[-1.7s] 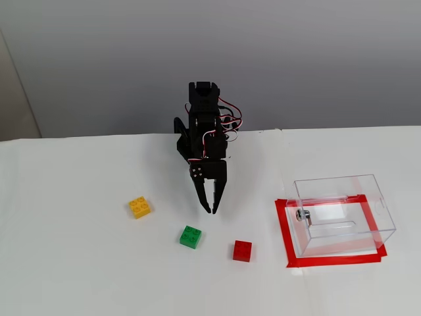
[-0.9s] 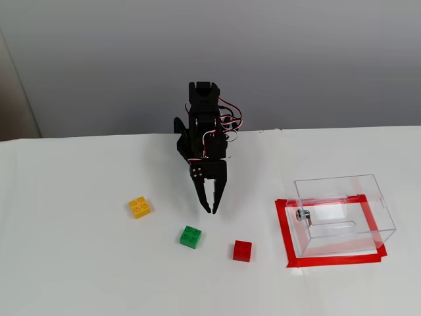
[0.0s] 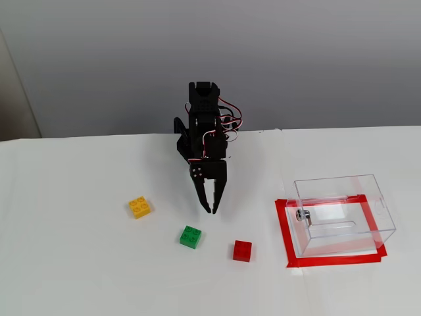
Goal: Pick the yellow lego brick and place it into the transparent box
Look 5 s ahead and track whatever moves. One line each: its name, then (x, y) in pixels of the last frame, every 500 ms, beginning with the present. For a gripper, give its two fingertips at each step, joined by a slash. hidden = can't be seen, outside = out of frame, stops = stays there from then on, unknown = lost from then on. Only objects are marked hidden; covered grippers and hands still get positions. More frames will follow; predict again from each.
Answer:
black robot gripper: (210, 213)/(214, 213) (209, 213)/(213, 213) (214, 204)/(218, 204) (193, 194)/(202, 198) (165, 184)/(181, 193) (137, 174)/(160, 189) (129, 177)/(153, 194) (126, 184)/(148, 201) (123, 191)/(144, 209) (126, 195)/(145, 213) (129, 199)/(146, 218)

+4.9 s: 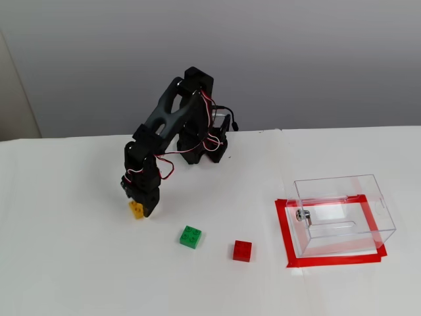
yellow lego brick: (139, 207) (139, 211) (139, 214) (205, 210) (283, 191) (330, 184) (346, 184) (342, 195) (355, 218) (359, 224) (359, 224)
black robot gripper: (129, 198)/(146, 217) (131, 202)/(147, 219) (134, 207)/(149, 221) (193, 214)/(217, 215) (272, 200)/(290, 189) (320, 195)/(334, 178) (336, 195)/(348, 178) (335, 199)/(351, 179) (330, 203)/(351, 180) (333, 202)/(349, 182) (327, 196)/(332, 194)

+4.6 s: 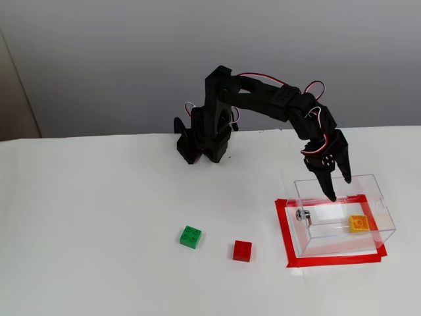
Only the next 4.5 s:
black robot gripper: (334, 201)/(349, 183) (313, 198)/(318, 196) (252, 204)/(258, 204) (224, 202)/(228, 203) (215, 203)/(219, 204) (214, 209)/(218, 210) stops

